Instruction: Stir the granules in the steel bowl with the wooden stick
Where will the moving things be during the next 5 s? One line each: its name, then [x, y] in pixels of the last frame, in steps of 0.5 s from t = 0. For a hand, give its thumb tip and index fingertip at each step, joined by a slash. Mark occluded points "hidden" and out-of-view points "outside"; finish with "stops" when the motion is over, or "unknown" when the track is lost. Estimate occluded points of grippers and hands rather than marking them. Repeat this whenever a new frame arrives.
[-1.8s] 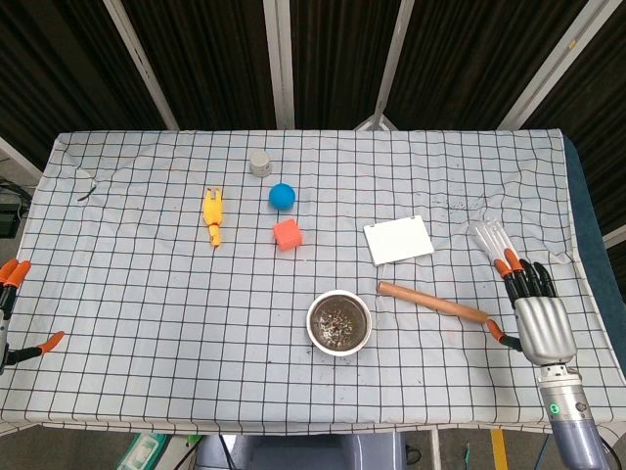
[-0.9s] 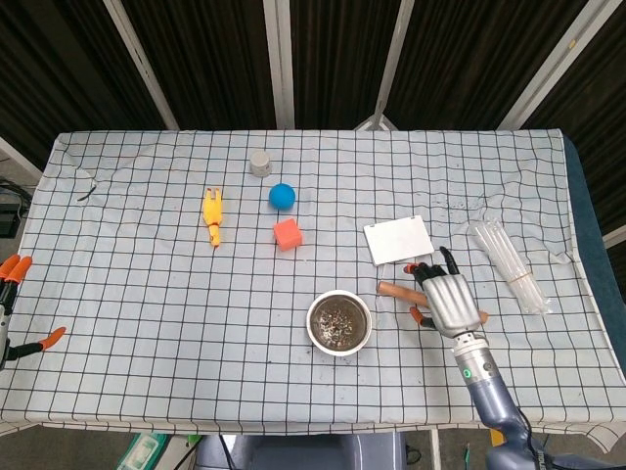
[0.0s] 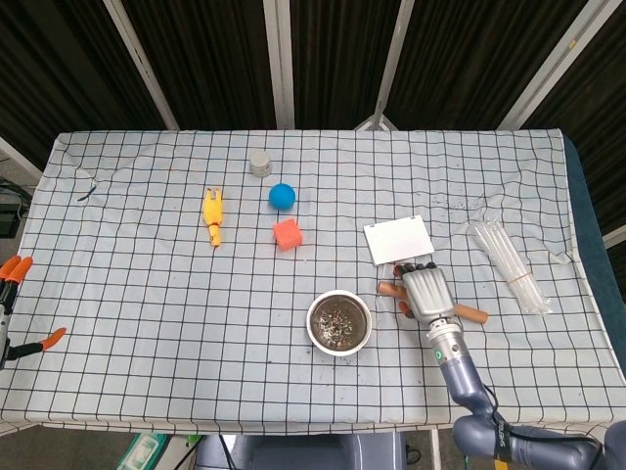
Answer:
wooden stick: [432, 303] [432, 303] [432, 303] [431, 301] [431, 300] [432, 297] [429, 291] [423, 282] [416, 273] [407, 269] [386, 292]
right robot hand: [401, 302]/[395, 273] [403, 299]/[400, 278] [402, 297]/[401, 281] [400, 295]/[399, 281] [400, 295]/[398, 280] [402, 295]/[400, 278] [402, 290]/[401, 273] [401, 280]/[404, 263] [402, 269]/[407, 251] [401, 266]/[409, 246] [385, 292]/[392, 266]

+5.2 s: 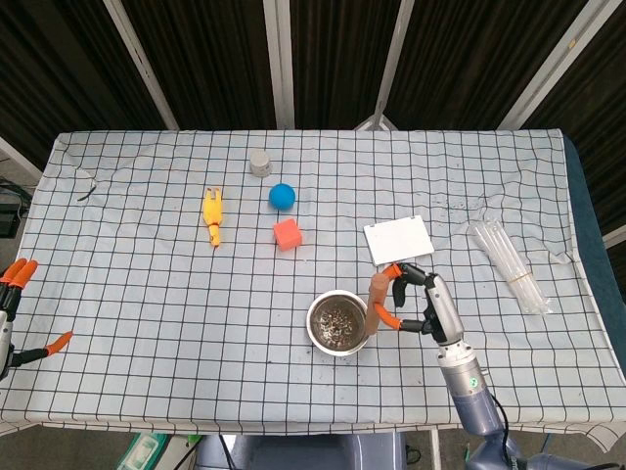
wooden stick: [376, 304] [352, 308] [346, 304] [341, 302] [340, 304] [340, 306] [342, 307] [344, 307] [353, 299] [393, 269] [406, 272]
right robot hand: [376, 304]/[382, 276] [352, 310]/[358, 283] [346, 307]/[351, 281] [340, 306]/[347, 281] [338, 307]/[344, 284] [337, 309]/[343, 287] [338, 310]/[344, 289] [340, 312]/[346, 290] [349, 305]/[352, 283] [384, 279]/[386, 255] [397, 294]/[391, 248]

